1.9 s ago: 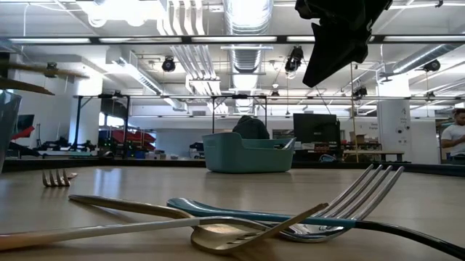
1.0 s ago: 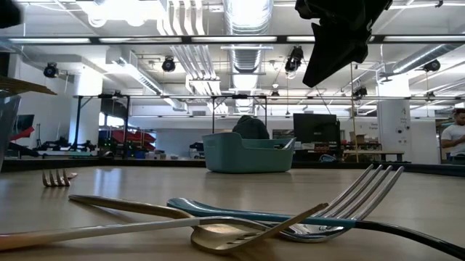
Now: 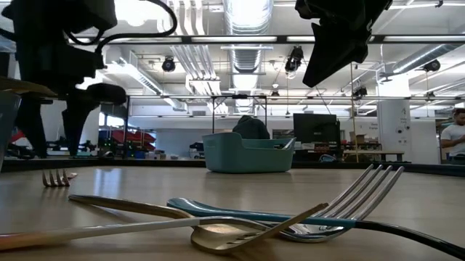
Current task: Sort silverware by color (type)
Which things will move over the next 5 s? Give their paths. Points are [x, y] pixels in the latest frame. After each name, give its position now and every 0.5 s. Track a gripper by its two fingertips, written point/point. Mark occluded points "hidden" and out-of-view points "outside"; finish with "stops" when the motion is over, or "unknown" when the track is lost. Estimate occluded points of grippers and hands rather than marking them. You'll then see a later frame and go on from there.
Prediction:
silver fork with pink handle: [61, 178] [61, 178] [61, 178] [67, 177] [145, 138] [243, 98] [248, 125] hidden hidden hidden hidden
robot's left gripper: [71, 154]/[48, 156] [72, 161]/[47, 163] [73, 178]/[48, 179] [55, 190]/[54, 189] [139, 141]/[139, 141] [241, 95]/[241, 95] [246, 125]/[246, 125] [229, 115]/[230, 113] [190, 52]/[186, 46] [217, 16]/[214, 8] outside

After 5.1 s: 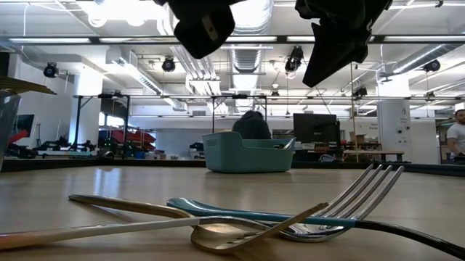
black fork with teal handle: [352, 224] [352, 224] [352, 224] [362, 225] [378, 228] [378, 227] [378, 227] [381, 225] [357, 214] [345, 191] [336, 196]
silver fork with coral and white handle: [200, 221] [200, 221] [200, 221] [200, 221] [200, 221] [202, 221] [203, 221] [205, 221] [211, 225] stops
robot's left gripper: outside [222, 26]/outside [220, 46]/[203, 18] [202, 153]/[177, 142] [238, 202]/[215, 200] [250, 178]/[229, 174] [268, 189]/[248, 190] [279, 227]/[267, 232] [244, 245]/[244, 245] [257, 155]/[257, 155] [243, 187]/[243, 187]

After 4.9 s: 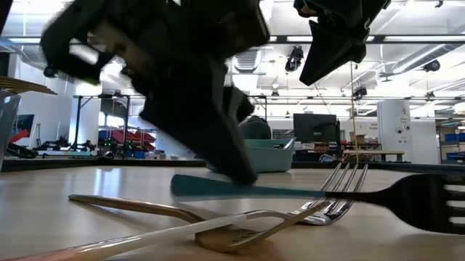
black fork with teal handle: [336, 196] [336, 196] [326, 195] [296, 185] [269, 167] [224, 116] [209, 60] [219, 30] [223, 29] [227, 30] [227, 27]
silver fork with coral and white handle: [212, 225] [212, 225] [214, 224] [236, 221] [254, 217] stops
gold fork: [198, 219] [198, 219] [199, 218] [203, 215] [208, 212] stops
robot's left gripper: [248, 174]/[248, 174] [242, 201]/[242, 201] [237, 209]/[232, 210] [222, 202]/[222, 202] [226, 169]/[226, 169] [210, 118]/[210, 118] [200, 62]/[200, 62] [220, 32]/[220, 32] [220, 37]/[220, 37] [226, 38]/[226, 38] [226, 33]/[226, 33]
robot's right gripper: [304, 82]/[306, 84] [304, 82]/[306, 84] [299, 79]/[301, 81] [275, 61]/[279, 65] [275, 63]/[281, 68] [274, 39]/[279, 46] [237, 22]/[243, 31] [230, 18]/[241, 35] [229, 9]/[238, 25] stops

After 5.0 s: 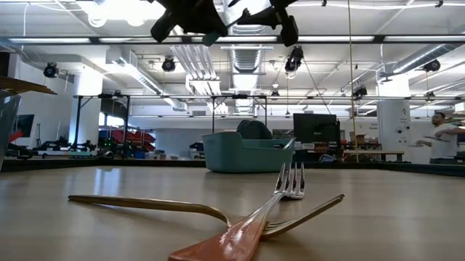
black fork with teal handle: [227, 27] [232, 25] [233, 25] [244, 29] hidden hidden hidden hidden hidden hidden hidden
robot's left gripper: [226, 33]/[226, 33] [236, 31]/[236, 31] [236, 30]/[236, 30] [230, 29]/[237, 22] [214, 44]/[225, 35] [194, 66]/[202, 61] [188, 71]/[196, 66] [180, 77]/[187, 74] [121, 63]/[105, 36] [57, 63]/[6, 38] [127, 38]/[100, 13]
robot's right gripper: [229, 10]/[237, 24] [231, 14]/[235, 21] [234, 17]/[234, 17] [237, 17]/[237, 17] [272, 21]/[272, 21] outside outside outside outside outside outside

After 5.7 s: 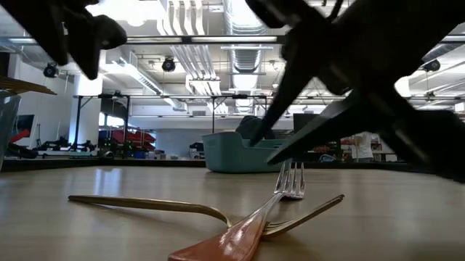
silver fork with coral and white handle: [254, 217] [254, 217] [255, 218] [263, 217] [299, 213] [259, 153] [228, 67] [248, 61] [254, 96] [258, 130] [267, 145]
gold fork: [208, 212] [208, 212] [208, 212] [212, 211] [234, 210] [222, 209] stops
robot's left gripper: [93, 75]/[69, 63] [87, 50]/[55, 38] [90, 25]/[61, 10] [88, 17]/outside [88, 17]/outside [87, 20]/[58, 4] [87, 19]/[58, 3] [95, 21]/[71, 6] [127, 24]/[127, 16] [129, 30]/[133, 20] [104, 35]/[98, 21]
robot's right gripper: [262, 142]/[275, 154] [237, 153]/[254, 161] [265, 176]/[286, 182] [275, 199]/[295, 204] [300, 208]/[302, 209] [239, 133]/[239, 133] [228, 63]/[228, 63] [246, 58]/[246, 58] [259, 103]/[259, 102] [256, 127]/[255, 127] [257, 102]/[259, 104]

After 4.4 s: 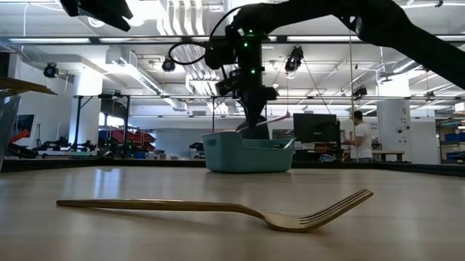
silver fork with coral and white handle: [256, 125] [267, 145] stops
gold fork: [219, 208] [219, 208] [219, 208] [219, 208] [219, 208] [219, 208] [219, 208] [219, 208] [213, 204] [197, 193] [180, 181]
robot's left gripper: [129, 28]/[133, 18] [113, 38]/[111, 26] [73, 33]/[54, 20] [72, 13]/outside outside [146, 61]/[118, 30] [165, 134]/[143, 133] [189, 170]/[180, 173] [174, 210]/[160, 217] outside [150, 213]/[149, 213]
robot's right gripper: [254, 126]/[253, 126] [261, 112]/[263, 113] [260, 66]/[261, 72] outside/[307, 10] outside outside outside outside outside outside outside

